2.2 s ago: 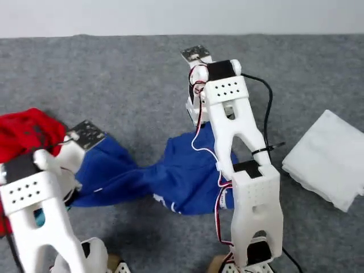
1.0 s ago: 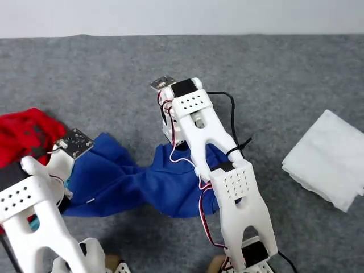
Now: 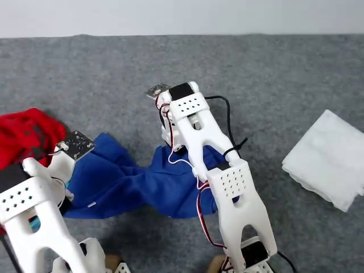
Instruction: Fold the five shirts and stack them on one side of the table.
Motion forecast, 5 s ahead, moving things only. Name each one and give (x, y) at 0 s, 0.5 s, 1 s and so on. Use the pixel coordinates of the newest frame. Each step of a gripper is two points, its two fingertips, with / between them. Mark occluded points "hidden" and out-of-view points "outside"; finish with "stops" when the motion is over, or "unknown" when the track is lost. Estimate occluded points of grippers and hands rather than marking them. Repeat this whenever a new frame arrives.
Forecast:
blue T-shirt: (147, 178) (151, 164) (159, 126) (172, 105) (188, 148) (184, 171) (179, 165) (174, 119) (177, 101) (177, 100) (178, 110)
left gripper: (63, 214)/(60, 211) (56, 185)/(52, 182) (46, 97)/(41, 96) (23, 38)/(16, 38) (11, 80)/(5, 80) (77, 112)/(72, 111) (97, 102)/(92, 101) (97, 50)/(92, 49) (102, 30)/(97, 29) (103, 38)/(98, 36) (104, 64)/(99, 62)
right gripper: (179, 153)/(183, 151) (188, 115)/(192, 113) (243, 61)/(248, 59) (307, 50)/(313, 50) (363, 115)/(363, 118) (296, 91)/(303, 89) (263, 73)/(268, 71) (248, 27)/(253, 26) (246, 8)/(251, 6) (237, 10)/(241, 8) (233, 40)/(237, 38)

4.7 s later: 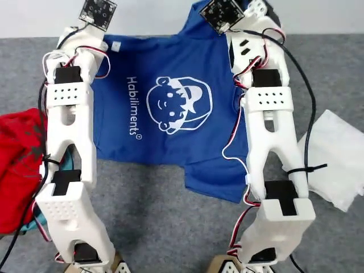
blue T-shirt: (176, 101) (179, 115) (181, 129) (182, 138) (181, 140) (180, 140) (179, 141) (179, 142) (175, 143) stops
left gripper: (102, 43)/(98, 42) (104, 77)/(100, 75) (106, 111)/(102, 109) (106, 134)/(102, 131) (102, 140)/(98, 137) (107, 147)/(94, 140) (104, 141)/(92, 134) (101, 134)/(90, 127) (97, 157)/(85, 149) (97, 144)/(87, 137) (81, 122)/(68, 116)
right gripper: (232, 13)/(236, 10) (233, 58)/(237, 56) (235, 104)/(238, 102) (235, 140)/(238, 138) (233, 162)/(237, 159) (232, 167)/(238, 163) (228, 152)/(235, 147) (224, 138)/(233, 131) (227, 142)/(237, 136) (220, 140)/(230, 133) (211, 162)/(221, 156)

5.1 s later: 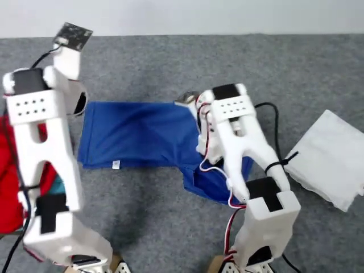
left gripper: (77, 118)/(63, 112) (64, 134)/(49, 129) stops
right gripper: (209, 168)/(220, 162) (195, 176)/(204, 169) (194, 174)/(203, 168) (193, 172)/(202, 167) (203, 183)/(211, 178) (211, 187)/(219, 182) (205, 181)/(213, 176) (206, 186)/(214, 181) (210, 186)/(218, 181) (199, 191)/(207, 186) (189, 181)/(197, 176)

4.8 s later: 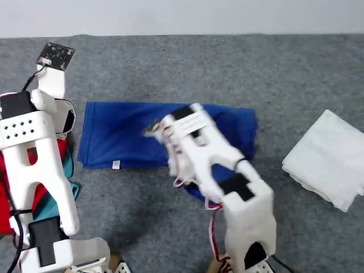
blue T-shirt: (174, 143) (174, 143) (174, 143) (174, 143) (174, 144) (174, 144) (174, 144) (174, 144) (174, 144) (172, 140) (169, 136)
left gripper: (66, 133)/(51, 127) (66, 133)/(51, 127) (66, 133)/(51, 127) (66, 133)/(51, 127) (66, 133)/(51, 127) (76, 132)/(61, 126) (126, 135)/(113, 127) (202, 180)/(196, 167) (214, 197)/(211, 182) (217, 181)/(215, 173) (217, 164)/(216, 160)
right gripper: (189, 188)/(197, 182) (189, 172)/(197, 167) (188, 175)/(196, 169) (183, 179)/(191, 173) (216, 207)/(224, 201) (224, 190)/(232, 184) (260, 173)/(269, 169) (305, 185)/(312, 189) stops

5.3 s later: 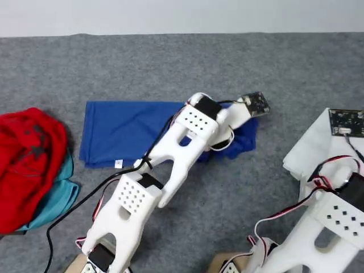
left gripper: (216, 151)/(214, 147) (211, 141)/(208, 137) (200, 128)/(196, 122) (195, 120)/(188, 113) (201, 128)/(194, 119) (184, 121)/(177, 113) (202, 133)/(197, 123) (180, 131)/(173, 122) (198, 126)/(192, 117) (155, 113)/(146, 106) (129, 110)/(117, 104)
right gripper: (303, 188)/(310, 192) (302, 188)/(309, 192) (301, 188)/(308, 192) (299, 188)/(306, 191) (293, 185)/(301, 188) (293, 185)/(301, 188) (293, 185)/(301, 188) (293, 185)/(301, 188) (290, 181)/(298, 183) (260, 155)/(269, 154) (239, 139)/(248, 137)

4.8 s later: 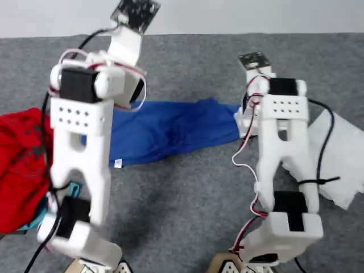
left gripper: (130, 105)/(118, 99) (127, 117)/(116, 111) (124, 130)/(113, 124) (121, 143)/(110, 136) (121, 141)/(110, 135) (121, 141)/(111, 134) (122, 142)/(111, 135) (108, 139)/(97, 133) (89, 135)/(77, 131) stops
right gripper: (242, 139)/(251, 136) (235, 139)/(243, 137) (228, 140)/(236, 137) (221, 140)/(229, 137) (222, 138)/(229, 134) (222, 137)/(230, 133) (214, 139)/(222, 135) (193, 133)/(201, 128) (180, 135)/(188, 130) (191, 131)/(199, 127) (191, 143)/(199, 139)

